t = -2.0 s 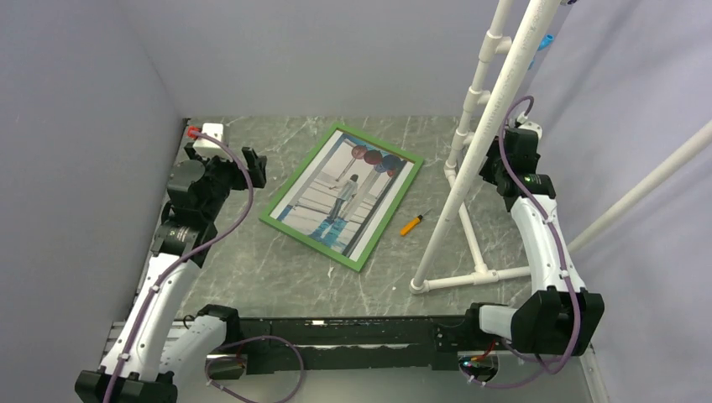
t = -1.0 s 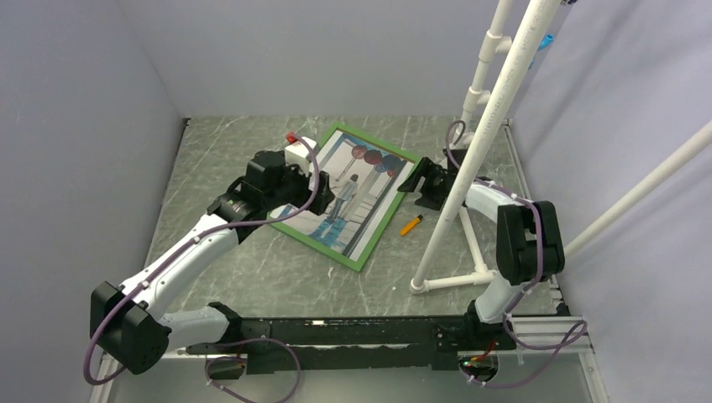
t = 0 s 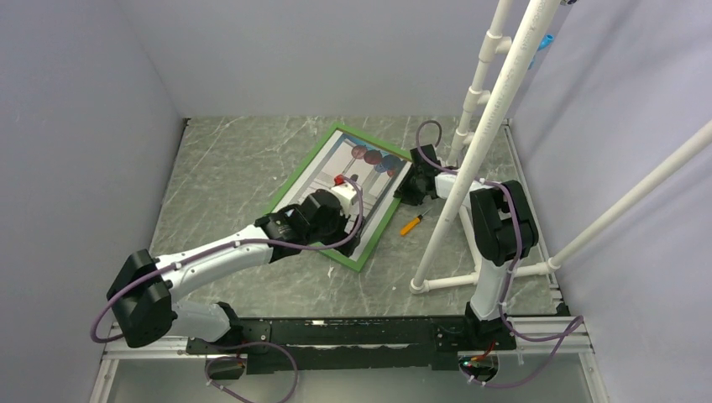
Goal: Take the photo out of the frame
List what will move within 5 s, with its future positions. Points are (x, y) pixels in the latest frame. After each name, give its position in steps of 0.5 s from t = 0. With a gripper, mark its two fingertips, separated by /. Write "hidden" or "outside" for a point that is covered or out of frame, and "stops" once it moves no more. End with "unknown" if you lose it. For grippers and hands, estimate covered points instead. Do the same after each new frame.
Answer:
green wooden picture frame: (344, 194) (341, 194) (335, 193) (332, 195) (332, 195) (332, 195) (331, 196) (328, 197) (325, 199) stops
robot's left gripper: (334, 225)/(359, 241) (338, 240)/(364, 260) (344, 240)/(368, 262) (338, 238)/(359, 261) (320, 235)/(348, 252) (321, 235)/(348, 249) (337, 233)/(364, 251) (349, 228)/(372, 249) (346, 226)/(357, 241) (335, 226)/(361, 247) (311, 233)/(340, 246)
robot's right gripper: (396, 196)/(402, 200) (395, 196)/(401, 200) (388, 197)/(393, 201) (382, 190)/(390, 197) (387, 187)/(407, 198) (393, 185)/(407, 192) (398, 186)/(400, 187) (397, 187)/(399, 189) (393, 185)/(393, 186) (390, 175)/(413, 186) (392, 179)/(414, 191)

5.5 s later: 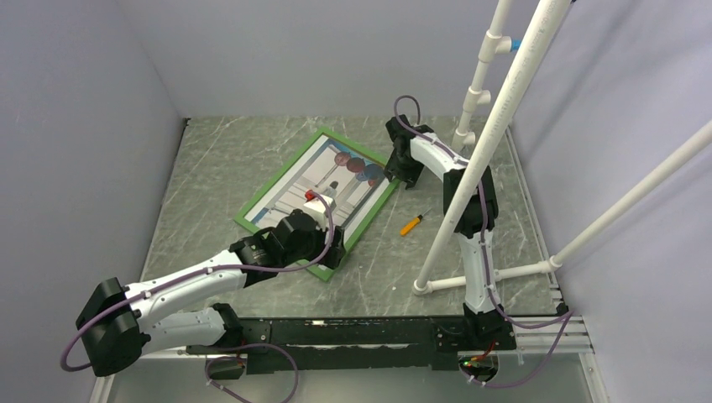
green wooden picture frame: (322, 200) (322, 200) (322, 200) (320, 202) (319, 202) (315, 199) (313, 203) (296, 192) (285, 189) (276, 189) (285, 199)
robot's left gripper: (318, 239)/(345, 251) (323, 235)/(351, 249) (345, 223)/(371, 242) (347, 218)/(364, 239) (350, 213)/(360, 228) (349, 216)/(352, 221) (335, 206)/(340, 211) (299, 162)/(307, 166) (259, 145)/(266, 145) (233, 164)/(239, 161) (248, 208)/(252, 204)
robot's right gripper: (393, 181)/(407, 188) (397, 183)/(398, 183) (396, 183)/(399, 184) (394, 186)/(397, 187) (394, 184)/(397, 185) (393, 173)/(402, 179) (421, 136)/(447, 151) (415, 160)/(442, 172) (407, 169)/(434, 180) (397, 194)/(423, 202) (404, 211)/(432, 220)

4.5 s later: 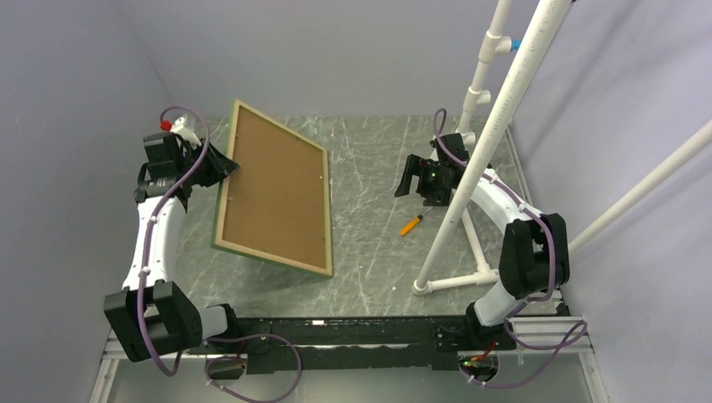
green wooden picture frame: (275, 189) (286, 200) (298, 211) (307, 219) stops
orange screwdriver: (414, 224) (414, 224) (414, 224) (412, 222) (400, 213) (388, 203) (373, 202) (368, 208) (371, 206) (368, 194) (369, 193)
robot's left gripper: (234, 169)/(239, 166) (249, 210)/(253, 206) (245, 219)/(257, 208) (248, 217)/(274, 207) (297, 220)/(317, 214) (333, 207)/(344, 193) (352, 193)/(362, 182) (367, 185)/(369, 182) (367, 184)/(367, 184) (356, 178)/(356, 178) (355, 179)/(355, 179)
robot's right gripper: (396, 195)/(423, 203) (405, 214)/(432, 224) (404, 222)/(420, 232) (405, 222)/(417, 229) (410, 219)/(411, 219) (393, 209)/(394, 210) (371, 202)/(371, 202) (367, 209)/(367, 209) (363, 201)/(374, 202) stops

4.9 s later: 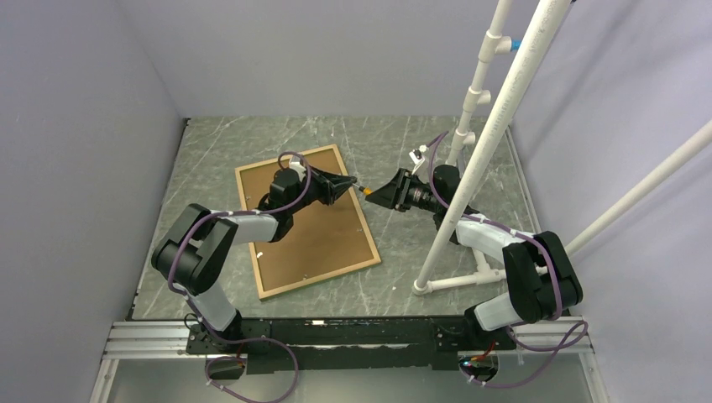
green wooden picture frame: (307, 219) (307, 219) (307, 219) (307, 219) (313, 213) (321, 207) stops
orange screwdriver: (368, 193) (377, 197) (381, 205) (382, 213) (383, 218) (391, 212) (392, 212) (392, 212) (389, 202) (375, 199) (366, 207)
robot's left gripper: (355, 178)/(355, 178) (350, 192)/(351, 184) (279, 220)/(299, 206) (250, 271)/(274, 253) (271, 273)/(283, 264) (285, 268)/(307, 255) (270, 254)/(292, 238) (272, 246)/(292, 232) (270, 242)/(289, 231) (298, 208)/(324, 213) (336, 189)/(351, 215)
robot's right gripper: (367, 197)/(372, 198) (371, 199)/(374, 200) (382, 212)/(385, 212) (381, 219)/(384, 219) (382, 223)/(385, 222) (393, 216)/(397, 216) (393, 216)/(396, 216) (394, 215)/(398, 215) (389, 206)/(393, 206) (378, 203)/(381, 203) (369, 211)/(371, 211)

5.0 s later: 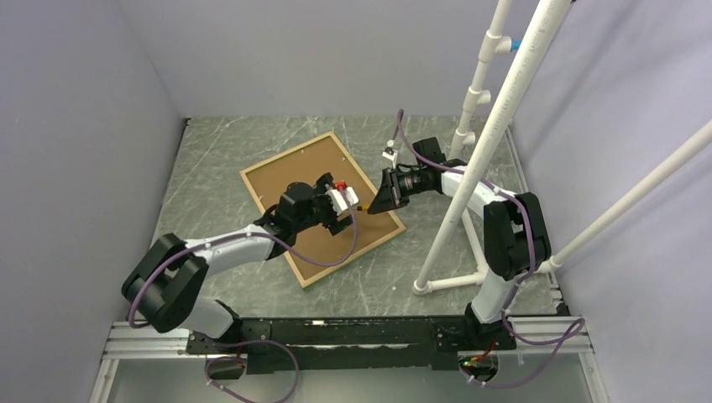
orange screwdriver: (365, 208) (366, 206) (358, 202) (364, 200) (371, 197) (378, 195) (380, 193) (380, 191) (382, 192) (383, 194) (381, 204)
robot's left gripper: (339, 187)/(354, 214) (363, 210)/(363, 210) (359, 206)/(360, 207) (355, 203)/(362, 210) (293, 220)/(315, 218) (277, 258)/(296, 250) (283, 259)/(290, 256) (285, 257)/(289, 255) (285, 256)/(288, 254) (283, 256)/(291, 252) (284, 251)/(289, 248)
robot's right gripper: (368, 212)/(370, 212) (365, 209)/(369, 209) (358, 194)/(365, 196) (351, 194)/(354, 195) (369, 186)/(373, 185) (374, 185)/(378, 183) (376, 183)/(380, 181) (374, 181)/(378, 179) (377, 185)/(381, 183) (377, 188)/(382, 186) (379, 195)/(383, 194)

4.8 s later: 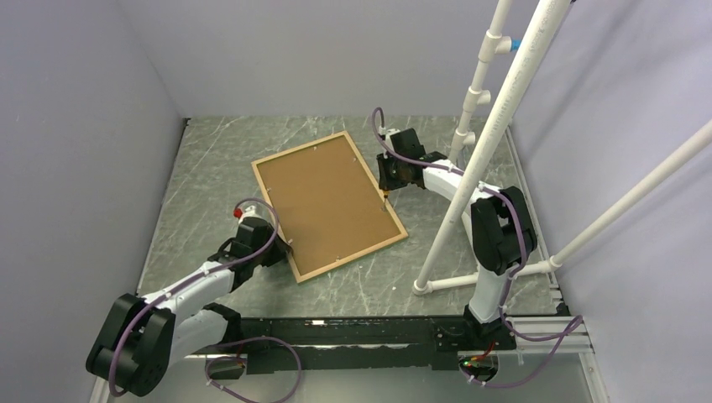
orange screwdriver: (385, 196) (378, 214) (385, 195) (387, 192) (383, 195) (383, 196) (382, 197) (383, 199) (379, 221) (385, 212) (392, 200)
robot's right gripper: (381, 189)/(385, 188) (374, 211)/(378, 211) (382, 186)/(386, 185) (382, 185)/(385, 183) (375, 191)/(378, 188) (378, 191)/(381, 189) (377, 197)/(381, 195) (379, 198)/(383, 197) (374, 218)/(378, 218) (384, 191)/(388, 191) (390, 188)/(394, 189)

